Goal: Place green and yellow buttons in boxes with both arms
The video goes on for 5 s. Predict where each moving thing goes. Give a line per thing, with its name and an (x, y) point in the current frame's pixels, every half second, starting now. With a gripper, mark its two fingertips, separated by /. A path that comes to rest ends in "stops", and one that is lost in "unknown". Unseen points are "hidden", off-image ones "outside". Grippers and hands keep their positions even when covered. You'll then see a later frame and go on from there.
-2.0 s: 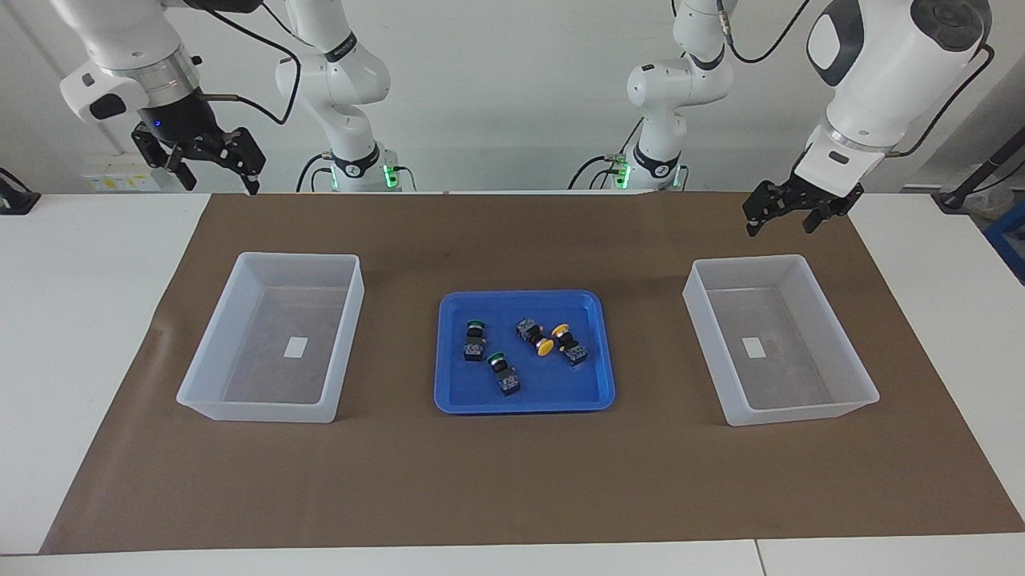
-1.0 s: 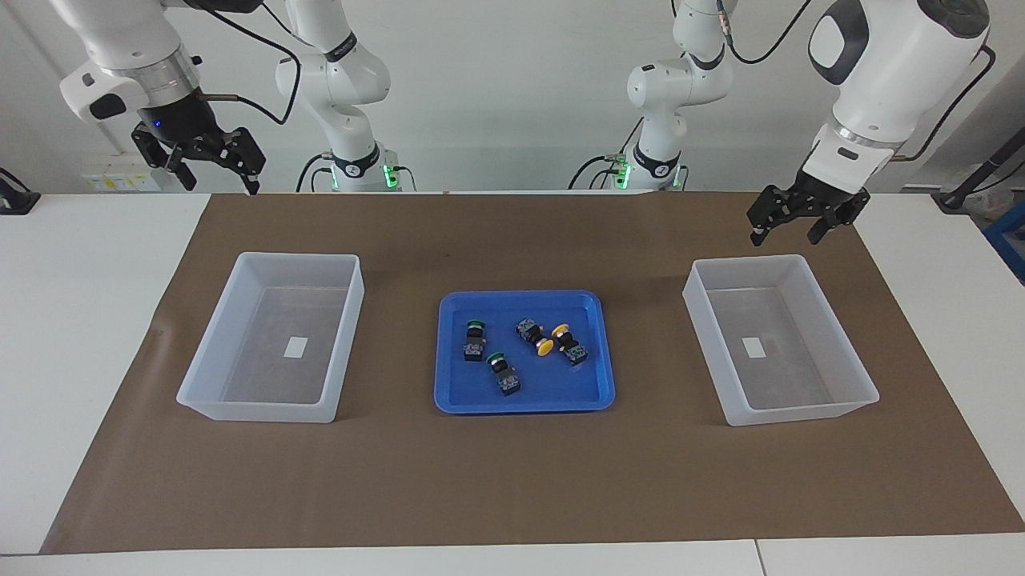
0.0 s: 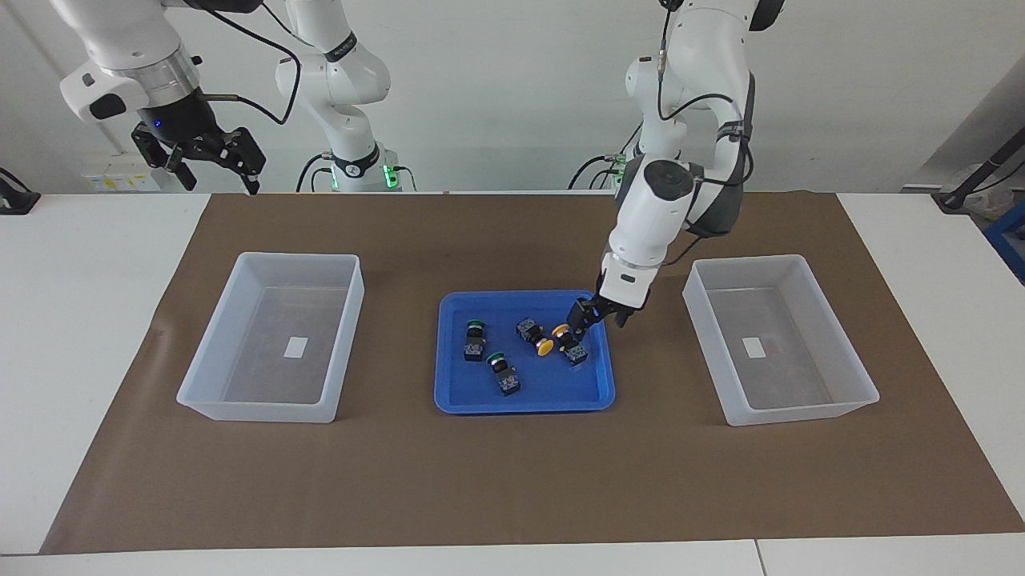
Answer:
yellow button: (569, 344) (569, 344) (568, 344) (566, 344) (578, 339) (662, 334) (759, 333) (763, 343) (747, 355) stops
robot's left gripper: (580, 339)/(618, 326) (562, 364)/(591, 344) (566, 364)/(582, 352) (564, 362)/(577, 353) (580, 361)/(594, 350) (658, 359)/(675, 349) (760, 353)/(780, 349) (755, 368)/(774, 366) (743, 371)/(761, 369) (742, 369)/(776, 366) (768, 357)/(809, 353)
robot's right gripper: (193, 186)/(252, 190) (193, 186)/(252, 190) (193, 186)/(252, 190) (193, 186)/(252, 190) (193, 186)/(252, 190) (193, 186)/(252, 190) (193, 186)/(252, 190) (198, 191)/(258, 194) (315, 239)/(372, 239) (428, 306)/(478, 303) (453, 327)/(497, 323)

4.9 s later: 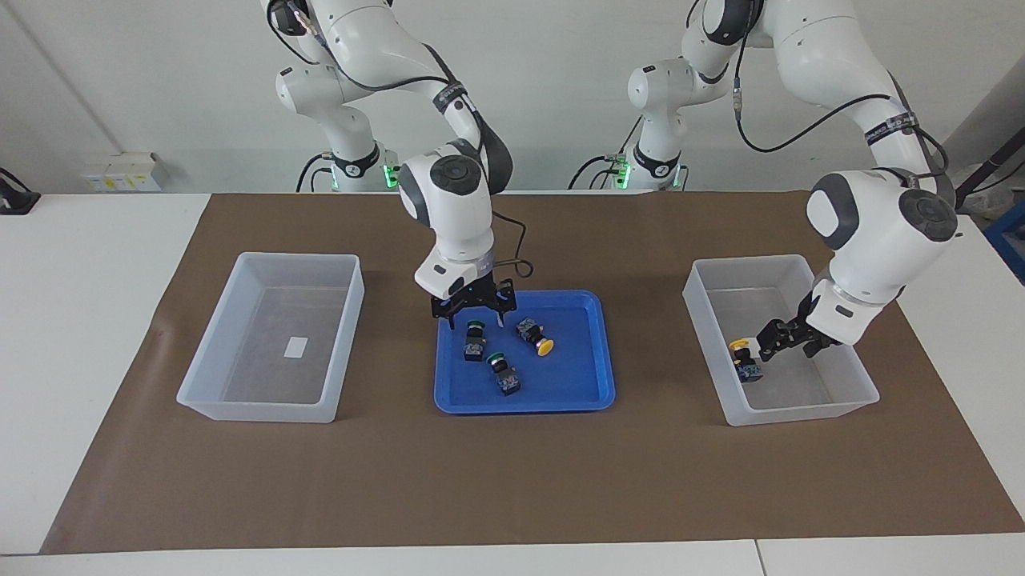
green button: (474, 341) (474, 341) (474, 341) (475, 336) (437, 315) (342, 302) (262, 321) (272, 330) stops
robot's left gripper: (766, 358)/(807, 354) (741, 347)/(784, 345) (693, 346)/(734, 339) (666, 357)/(704, 348) (642, 356)/(674, 343) (564, 352)/(588, 333) (524, 341)/(549, 322) (527, 344)/(551, 326) (528, 348)/(546, 333) (530, 348)/(543, 338) (548, 349)/(561, 337)
robot's right gripper: (454, 326)/(498, 322) (459, 332)/(500, 328) (461, 337)/(497, 332) (468, 338)/(486, 335) (443, 307)/(462, 305) (317, 296)/(339, 296) (259, 316)/(280, 315) (269, 325)/(288, 324) (245, 327)/(292, 326) (223, 280)/(278, 281) (271, 269)/(331, 266)

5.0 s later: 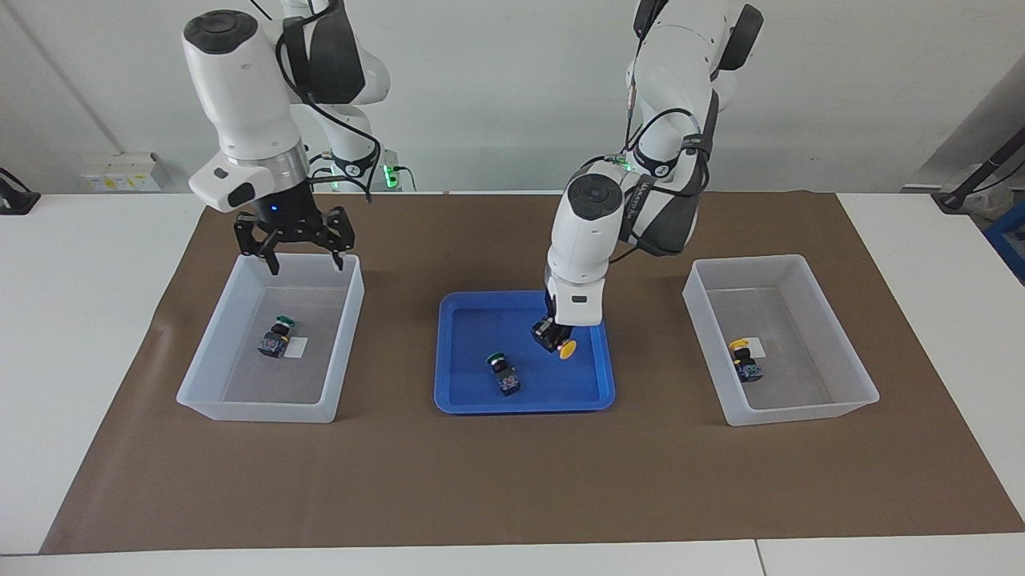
yellow button: (556, 339) (672, 337) (776, 326) (808, 329) (789, 336) (777, 343) stops
green button: (503, 373) (503, 373) (503, 373) (504, 373) (505, 373) (472, 347) (360, 318) (278, 325) (303, 328) (311, 333) (311, 333)
robot's left gripper: (550, 350)/(563, 337) (665, 344)/(682, 333) (776, 329)/(797, 326) (792, 337)/(812, 336) (773, 346)/(792, 345) (771, 346)/(791, 345) (776, 340)/(808, 339) (791, 278)/(828, 278) (784, 228)/(825, 227) (751, 241)/(789, 239) (766, 234)/(803, 230)
robot's right gripper: (276, 271)/(336, 267) (417, 339)/(468, 328) (479, 368)/(524, 352) (483, 377)/(524, 361) (490, 379)/(519, 367) (485, 363)/(504, 357) (340, 306)/(363, 304) (272, 323)/(294, 319) (300, 329)/(320, 325) (269, 330)/(318, 324) (227, 287)/(283, 288)

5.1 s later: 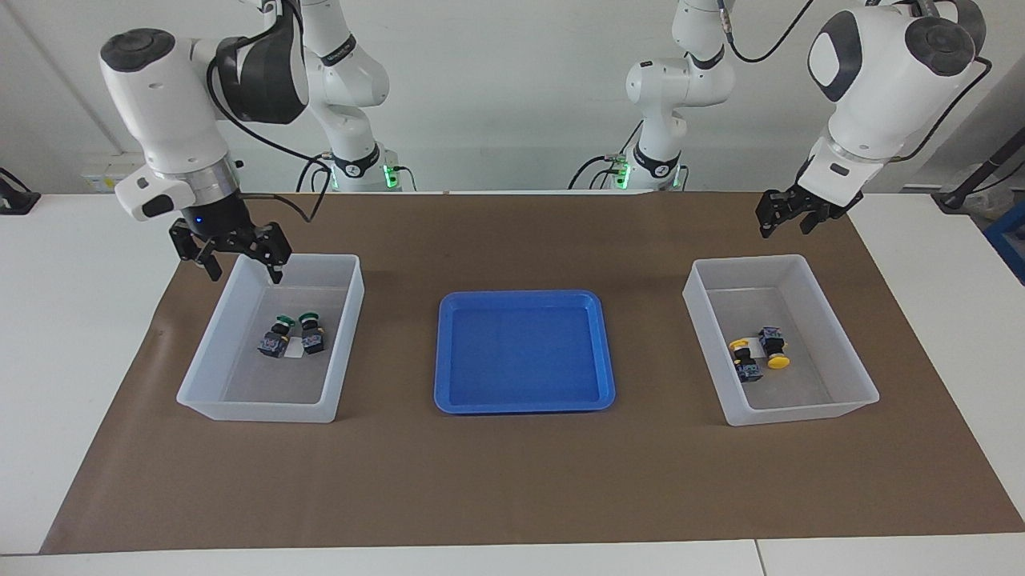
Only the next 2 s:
robot's right gripper: (218, 275)/(275, 279) (184, 221)/(244, 228) (175, 208)/(235, 216) (176, 205)/(235, 214) (188, 204)/(246, 211)

